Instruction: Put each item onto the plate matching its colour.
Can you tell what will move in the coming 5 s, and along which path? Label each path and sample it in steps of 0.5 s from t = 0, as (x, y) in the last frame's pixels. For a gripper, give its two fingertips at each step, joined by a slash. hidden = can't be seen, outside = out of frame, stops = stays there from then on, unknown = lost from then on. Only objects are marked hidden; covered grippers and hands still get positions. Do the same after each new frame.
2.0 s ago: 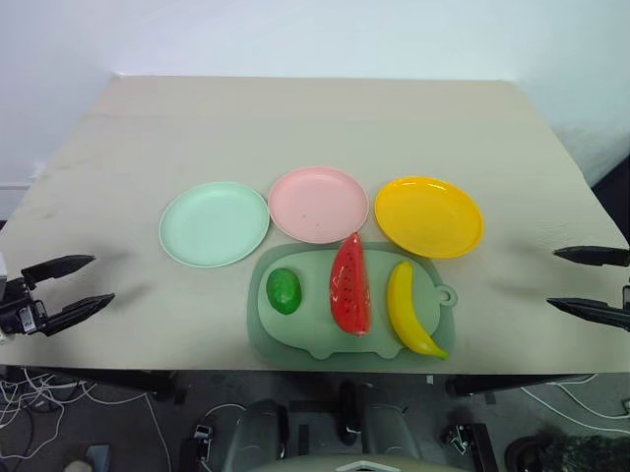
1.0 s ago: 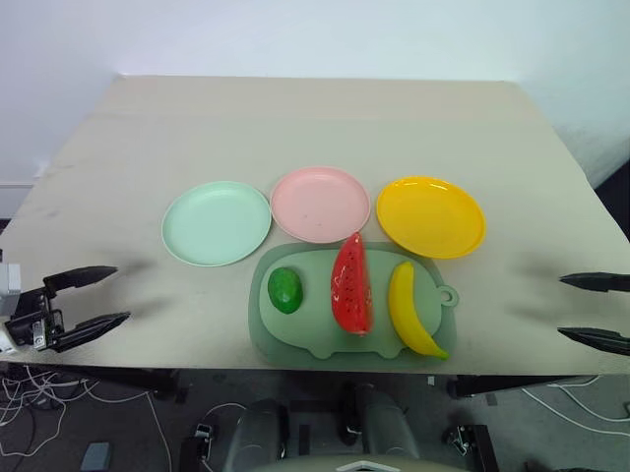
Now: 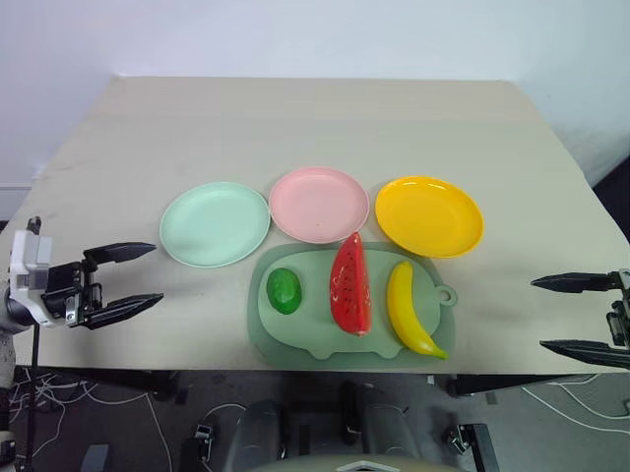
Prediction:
yellow banana: (408, 312) (408, 312) (409, 310) (411, 308) (412, 306) (433, 224) (426, 217) stops
red watermelon slice: (349, 287) (349, 287) (349, 287) (349, 287) (349, 287) (349, 287) (349, 287) (349, 287) (349, 287) (342, 297) (337, 298)
left gripper: (156, 247)/(163, 295) (172, 243)/(177, 291) (178, 242)/(185, 289) (184, 241)/(191, 288) (189, 241)/(197, 287) (192, 240)/(200, 285) (192, 243)/(203, 287) (192, 243)/(203, 286) (194, 250)/(205, 293) (197, 252)/(209, 295) (197, 254)/(210, 297)
right gripper: (531, 283)/(539, 342) (488, 271)/(491, 327) (459, 278)/(452, 322) (440, 289)/(426, 321) (420, 300)/(400, 321) (438, 223)/(419, 242) (426, 204)/(406, 229) (384, 205)/(356, 221) (363, 243)/(333, 258) (351, 282)/(325, 297) (342, 290)/(320, 310)

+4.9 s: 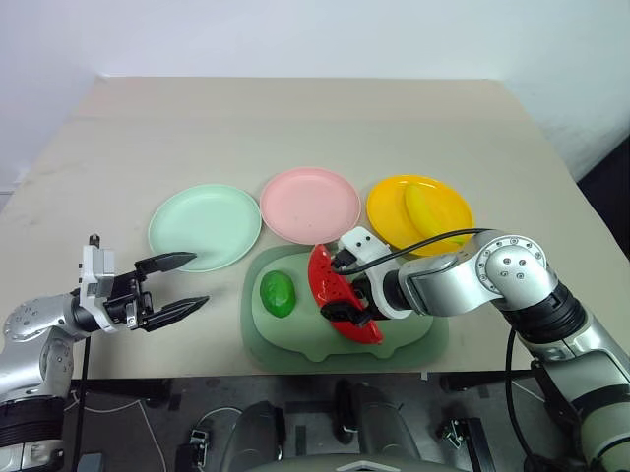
red watermelon slice: (338, 298) (333, 298) (330, 228) (324, 191) (327, 186) stops
green lime: (283, 291) (283, 291) (283, 291) (283, 291) (283, 291) (283, 291) (283, 291) (283, 291) (285, 293) (257, 238) (232, 219)
left gripper: (197, 255)/(210, 297) (198, 254)/(211, 296) (198, 249)/(211, 292) (197, 248)/(211, 290) (203, 248)/(217, 292) (231, 253)/(230, 305) (266, 250)/(250, 299) (296, 262)/(275, 307) (303, 277)/(281, 315) (272, 220)/(260, 262) (233, 200)/(233, 241)
right gripper: (345, 290)/(320, 311) (334, 289)/(318, 308) (332, 224)/(316, 238) (328, 189)/(310, 200) (379, 130)/(353, 143) (416, 174)/(396, 210) (433, 243)/(430, 297) (437, 232)/(431, 291) (437, 232)/(428, 289) (428, 228)/(421, 285) (421, 224)/(414, 278)

